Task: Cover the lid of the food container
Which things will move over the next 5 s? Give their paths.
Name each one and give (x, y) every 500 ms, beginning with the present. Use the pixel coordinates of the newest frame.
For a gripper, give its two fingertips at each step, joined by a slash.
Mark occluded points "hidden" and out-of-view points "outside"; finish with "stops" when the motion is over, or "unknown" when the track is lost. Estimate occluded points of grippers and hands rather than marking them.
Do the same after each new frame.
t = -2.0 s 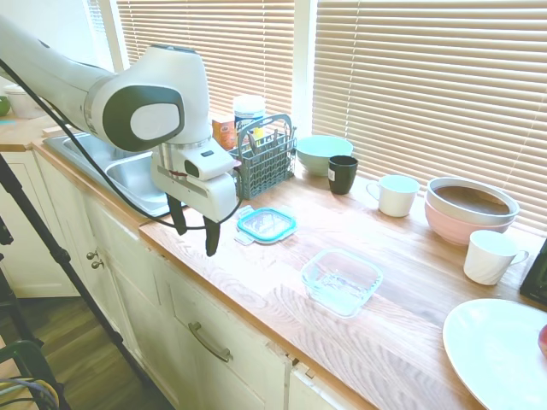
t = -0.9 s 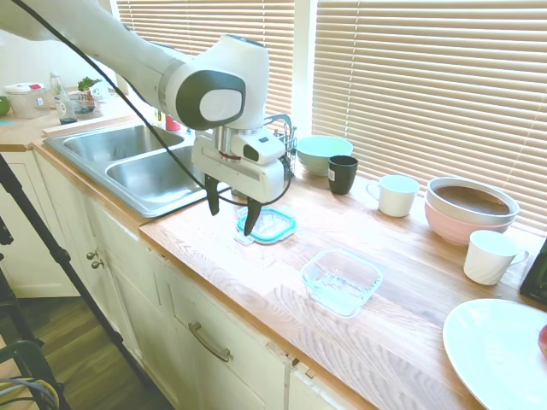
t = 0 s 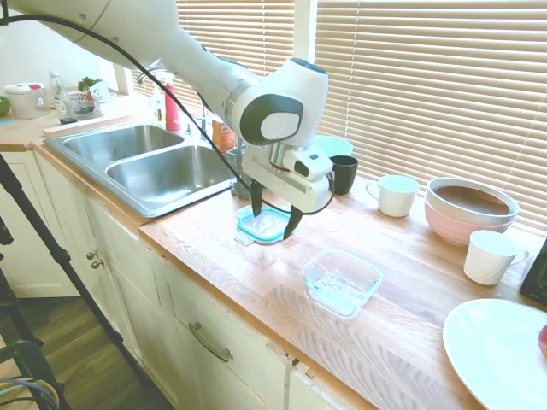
gripper: (285, 231)/(259, 212) (290, 239)/(266, 217) (292, 240)/(269, 217) (290, 237)/(269, 214) (289, 239)/(268, 214) (288, 239)/(267, 214) (286, 238)/(265, 213) (284, 237)/(264, 213) (281, 236)/(267, 218) (276, 234)/(271, 227) (274, 230)/(274, 230)

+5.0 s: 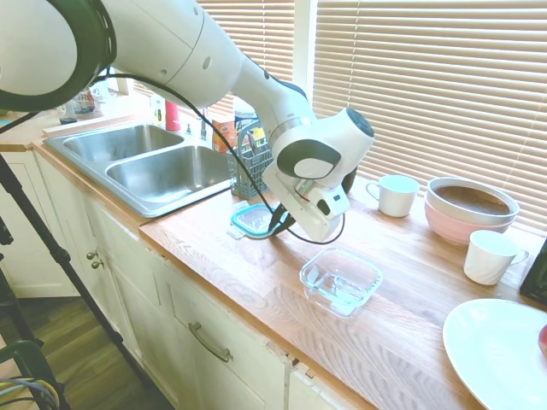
clear lid with blue rim: (261, 220) (261, 212) (268, 207) (274, 205) (275, 204) (279, 203) (284, 203) (307, 202) (331, 205) (363, 214) (387, 224)
gripper: (274, 230)/(274, 230) (270, 212)/(270, 212) (272, 195)/(272, 195) (270, 179)/(270, 179) (272, 177)/(272, 177) (279, 174)/(279, 174) (281, 174)/(281, 174) (307, 169)/(307, 169) (334, 171)/(334, 171) (369, 178)/(369, 178) (393, 183)/(393, 183)

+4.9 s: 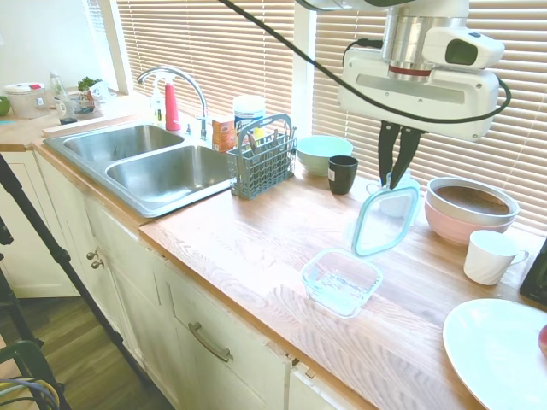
clear lid with blue rim: (385, 220) (389, 235) (393, 250) (393, 256) (389, 256) (386, 256) (383, 256) (381, 256) (373, 256) (361, 255) (347, 260)
gripper: (388, 180)/(388, 180) (396, 189)/(396, 189) (403, 204)/(403, 204) (397, 214)/(397, 214) (399, 213)/(399, 213) (395, 208)/(395, 208) (397, 209)/(397, 209) (390, 207)/(390, 207) (372, 209)/(372, 209) (344, 211)/(344, 211) (312, 223)/(312, 223)

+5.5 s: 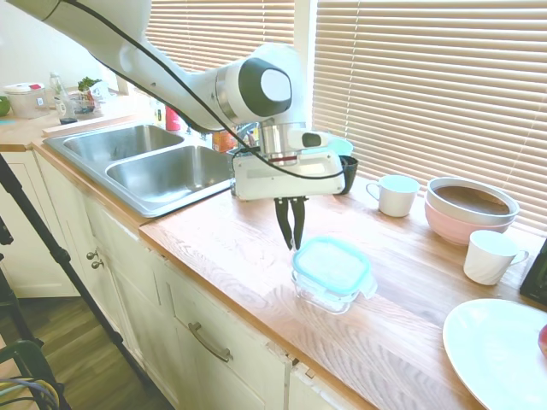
clear lid with blue rim: (332, 266) (332, 265) (338, 264) (343, 266) (346, 264) (349, 263) (352, 264) (356, 266) (360, 266) (363, 267) (366, 269)
clear glass food container: (330, 280) (331, 280) (336, 278) (340, 278) (344, 274) (348, 273) (352, 275) (355, 276) (359, 277) (362, 278) (365, 279)
gripper: (296, 241)/(296, 241) (295, 241)/(295, 241) (300, 239)/(300, 239) (308, 242)/(308, 242) (309, 239)/(309, 239) (315, 241)/(315, 241) (317, 242)/(317, 242) (320, 243)/(320, 243) (322, 243)/(322, 243) (327, 244)/(326, 244) (342, 244)/(325, 245)

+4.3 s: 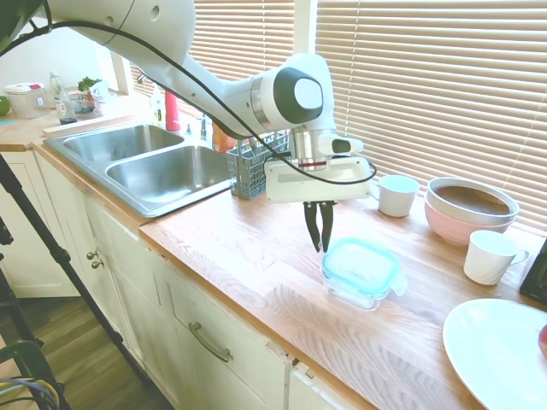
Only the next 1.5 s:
gripper: (324, 243)/(324, 243) (338, 245)/(325, 245) (351, 244)/(322, 246) (336, 230)/(298, 226)

